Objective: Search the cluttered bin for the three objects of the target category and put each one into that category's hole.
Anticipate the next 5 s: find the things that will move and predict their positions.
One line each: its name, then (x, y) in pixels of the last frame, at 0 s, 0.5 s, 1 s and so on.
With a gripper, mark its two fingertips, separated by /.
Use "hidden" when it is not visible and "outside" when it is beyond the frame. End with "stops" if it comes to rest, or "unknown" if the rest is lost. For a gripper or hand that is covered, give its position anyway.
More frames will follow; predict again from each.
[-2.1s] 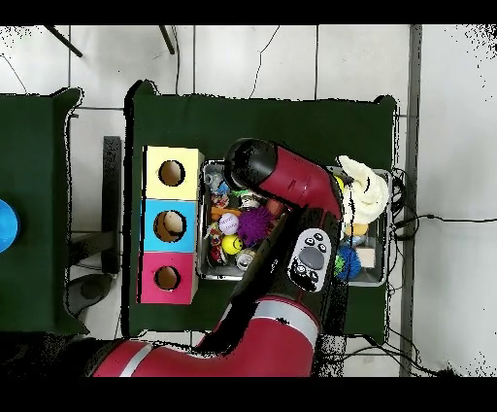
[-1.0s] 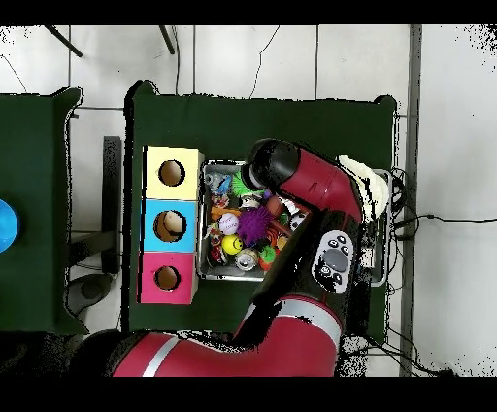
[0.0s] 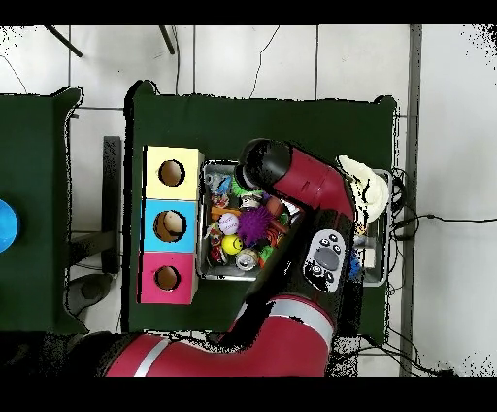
gripper: (270, 167)/(277, 180) (268, 167)/(275, 180) (267, 165)/(274, 178) (266, 163)/(273, 176) (260, 163)/(268, 176) (257, 163)/(265, 176) (265, 163)/(272, 176) (276, 164)/(283, 177) stops

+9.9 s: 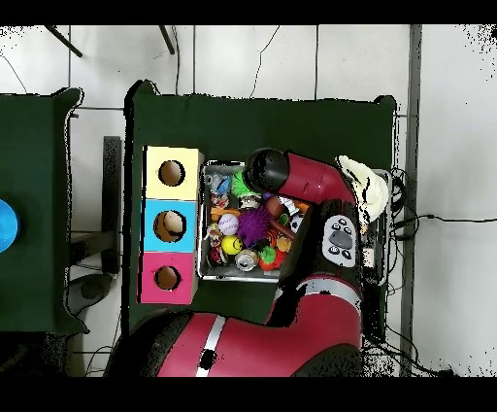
gripper: (277, 165)/(279, 168) (277, 164)/(279, 167) (277, 163)/(283, 171) (280, 163)/(289, 175) (280, 163)/(289, 175) (276, 162)/(285, 174) (277, 160)/(286, 172) (277, 163)/(286, 174) (277, 176)/(287, 187) stops

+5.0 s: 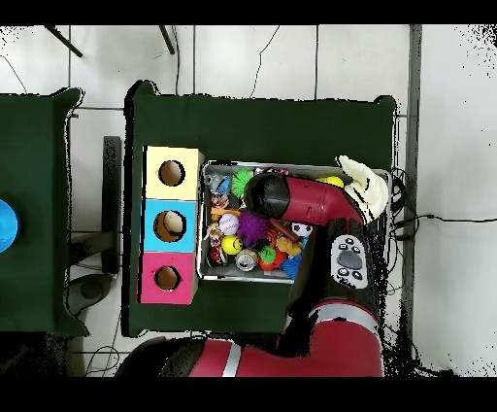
green spiky ball: (246, 183) (246, 183) (245, 183) (243, 182) (243, 182) (243, 182) (240, 181) stops
crushed black and white can: (249, 201) (249, 201) (247, 202) (243, 202) (242, 202) (242, 202) (238, 202) (235, 201) hidden hidden (231, 201)
gripper: (278, 178)/(288, 188) (278, 176)/(289, 186) (278, 174)/(288, 184) (278, 175)/(288, 185) (278, 176)/(288, 186) (277, 176)/(287, 186) (272, 174)/(282, 184) (261, 172)/(271, 182) stops

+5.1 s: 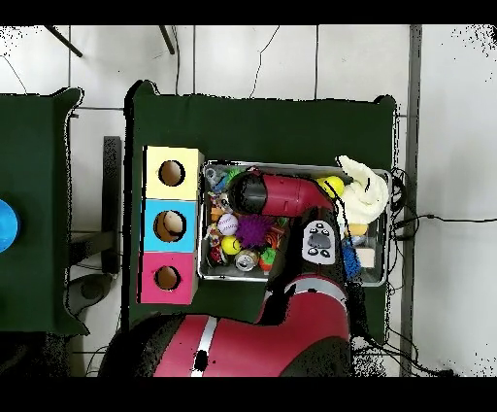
gripper: (262, 175)/(272, 185) (268, 176)/(268, 176) (268, 177)/(268, 177) (267, 181)/(267, 181) (268, 178)/(268, 178) (268, 174)/(268, 174) (265, 179)/(265, 179) (266, 173)/(266, 173) (260, 172)/(260, 172) (247, 174)/(247, 174) (231, 183)/(231, 183)

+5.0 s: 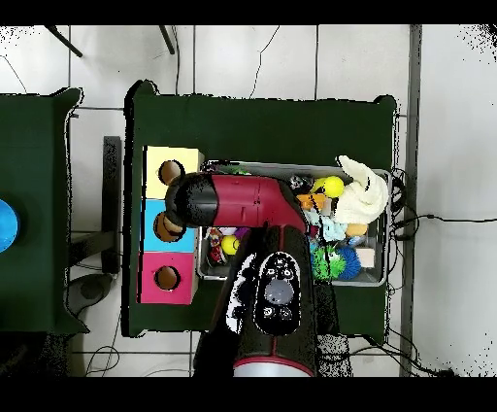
gripper: (231, 183)/(231, 183) (218, 184)/(218, 184) (201, 187)/(201, 187) (187, 189)/(187, 189) (179, 190)/(179, 190) (176, 192)/(176, 192) (177, 176)/(177, 176) (173, 162)/(173, 162) (169, 164)/(169, 164) (155, 162)/(155, 162) (156, 160)/(156, 160)

